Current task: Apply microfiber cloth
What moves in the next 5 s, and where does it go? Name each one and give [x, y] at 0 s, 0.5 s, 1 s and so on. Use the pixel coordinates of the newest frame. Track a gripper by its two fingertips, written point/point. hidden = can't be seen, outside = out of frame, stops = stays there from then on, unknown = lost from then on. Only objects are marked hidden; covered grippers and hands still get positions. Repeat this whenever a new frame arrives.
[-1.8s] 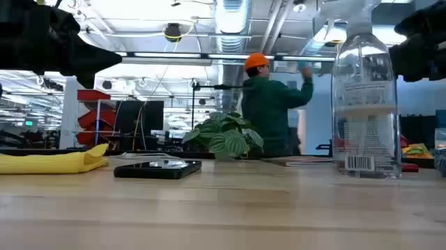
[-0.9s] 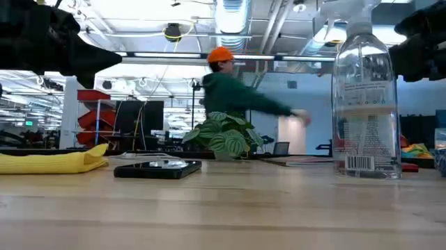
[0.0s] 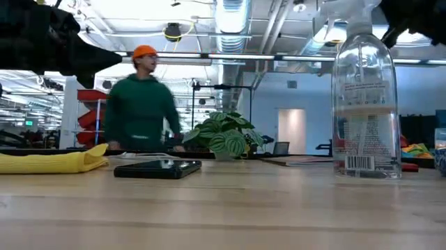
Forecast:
clear spray bottle: [364, 96] [364, 96] [364, 96] [361, 96] [405, 95] [436, 98] [427, 108] [420, 117] stops
left gripper: [123, 58]/[121, 60] [123, 58]/[121, 60] [123, 58]/[121, 60] [123, 58]/[121, 60] [123, 58]/[121, 60] [123, 57]/[121, 60] [123, 57]/[121, 60] [121, 57]/[119, 60] [112, 45]/[110, 48] [105, 26]/[103, 29] [97, 31]/[94, 34]
right gripper: [361, 14]/[380, 46] [351, 2]/[374, 17] outside [349, 18]/[373, 13] outside outside outside outside [151, 22]/[177, 53] [107, 79]/[142, 108] [81, 125]/[113, 149]

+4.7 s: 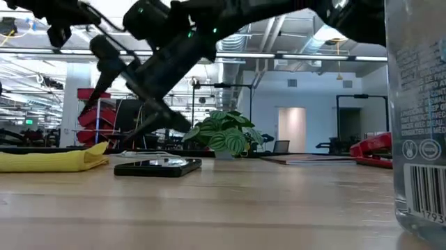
yellow microfiber cloth: [53, 162] [52, 162] [51, 161] [63, 159] [136, 152] [204, 150] [252, 153] [301, 151] [315, 161] [314, 169] [314, 169]
left gripper: [102, 20]/[100, 23] [93, 38]/[91, 41] [85, 55]/[82, 58] [82, 62]/[79, 65] [84, 60]/[81, 63] [85, 59]/[82, 62] [85, 59]/[82, 62] [85, 59]/[82, 62] [96, 62]/[93, 64] [106, 92]/[97, 91] [120, 134]/[100, 129]
right gripper: [79, 117]/[119, 145] [82, 131]/[108, 151] [85, 144]/[97, 157] [112, 148]/[117, 154] [177, 138]/[182, 140] [234, 132]/[241, 133] [284, 132]/[292, 132] [328, 128]/[334, 126] [269, 90]/[285, 104] [205, 103]/[230, 124] [173, 148]/[201, 167]

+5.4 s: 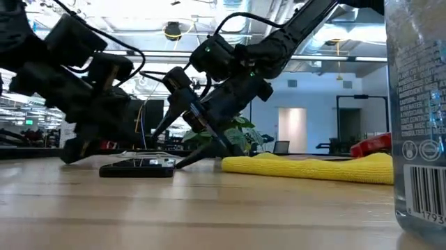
black smartphone: [137, 168] [134, 168] [133, 168] [127, 167] [115, 166] [130, 164] [157, 153] [192, 99] [233, 36] [258, 13] [262, 30]
left gripper: [155, 147]/[124, 144] [131, 147]/[111, 140] [125, 158]/[106, 151] [125, 159]/[108, 149] [82, 147]/[74, 136] [91, 166]/[80, 153] [112, 155]/[98, 145] [143, 98]/[128, 94] [194, 44]/[175, 42] [231, 23]/[212, 22] [246, 28]/[233, 26]
right gripper: [151, 138]/[175, 167] [148, 141]/[172, 167] [149, 141]/[172, 167] [149, 144]/[171, 167] [149, 145]/[171, 167] [148, 145]/[167, 167] [157, 142]/[166, 169] [180, 95]/[188, 123] [222, 33]/[229, 59] [261, 4]/[265, 27] [293, 5]/[300, 22]

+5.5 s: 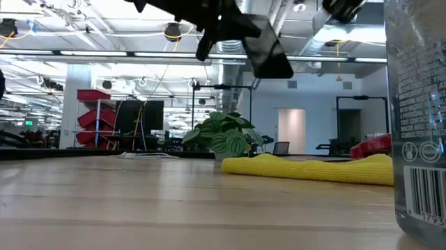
clear spray bottle: [420, 117] [420, 117] [416, 117] [407, 118] [398, 119] [385, 119] [393, 96] [401, 93] [394, 101] [392, 103] [387, 101]
black smartphone: [266, 46] [265, 46] [264, 47] [260, 50] [257, 54] [255, 57] [256, 56] [262, 50] [263, 49] [263, 49] [266, 45]
left gripper: [261, 33]/[254, 29] [261, 33]/[254, 29] [261, 33]/[254, 29] [259, 35]/[252, 31] [257, 38]/[250, 34] [255, 43]/[248, 38] [255, 42]/[249, 37] [259, 36]/[252, 32] [260, 35]/[253, 31] [260, 35]/[253, 31] [262, 31]/[255, 27]

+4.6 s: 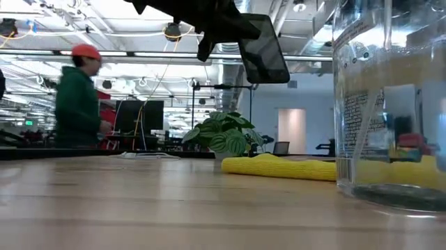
clear spray bottle: [392, 103] [387, 101] [387, 101] [387, 99] [384, 96] [393, 94] [428, 95] [443, 104] [440, 101] stops
yellow microfiber cloth: [314, 169] [314, 169] [314, 169] [314, 169] [314, 169] [318, 167] [330, 166] stops
black smartphone: [263, 49] [267, 43] [269, 35] [268, 38] [266, 41] [265, 43] [264, 45] [261, 49] [252, 57] [200, 81] [171, 76]
left gripper: [260, 35]/[253, 31] [263, 29]/[256, 26] [266, 20]/[259, 18] [264, 22]/[258, 20] [262, 26]/[257, 23] [261, 28]/[256, 25] [261, 31]/[255, 27] [259, 35]/[252, 31] [252, 43]/[245, 39] [207, 69]/[201, 64] [180, 64]/[173, 60]
right gripper: outside outside outside outside outside outside [392, 15]/[415, 7] outside outside outside [285, 93]/[298, 103]

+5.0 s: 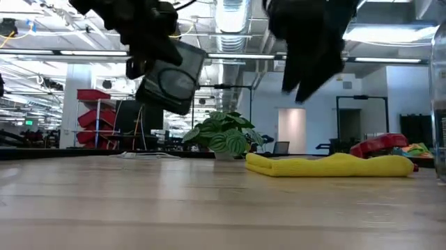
yellow microfiber cloth: [330, 166] [330, 166] [298, 148] [227, 86] [226, 48] [224, 30] [214, 27] [218, 18] stops
black smartphone: [171, 76] [145, 73] [145, 72] [171, 54] [195, 22] [202, 9] [192, 6] [188, 3] [199, 3] [196, 10] [194, 21]
left gripper: [180, 64]/[173, 60] [156, 61]/[151, 57] [157, 61]/[151, 56] [176, 42]/[170, 41] [191, 13]/[186, 16] [194, 1]/[190, 6] [185, 0]/[182, 3] [181, 0]/[178, 0] [190, 0]/[186, 0] [186, 3]/[183, 6] [184, 7]/[180, 14]
right gripper: [285, 93]/[298, 103] [264, 170]/[287, 163] [260, 116]/[271, 116] [226, 30]/[233, 33] [210, 9]/[217, 11] [202, 0]/[209, 1] [198, 0]/[205, 0] outside outside [200, 0]/[207, 0] [192, 0]/[199, 0]

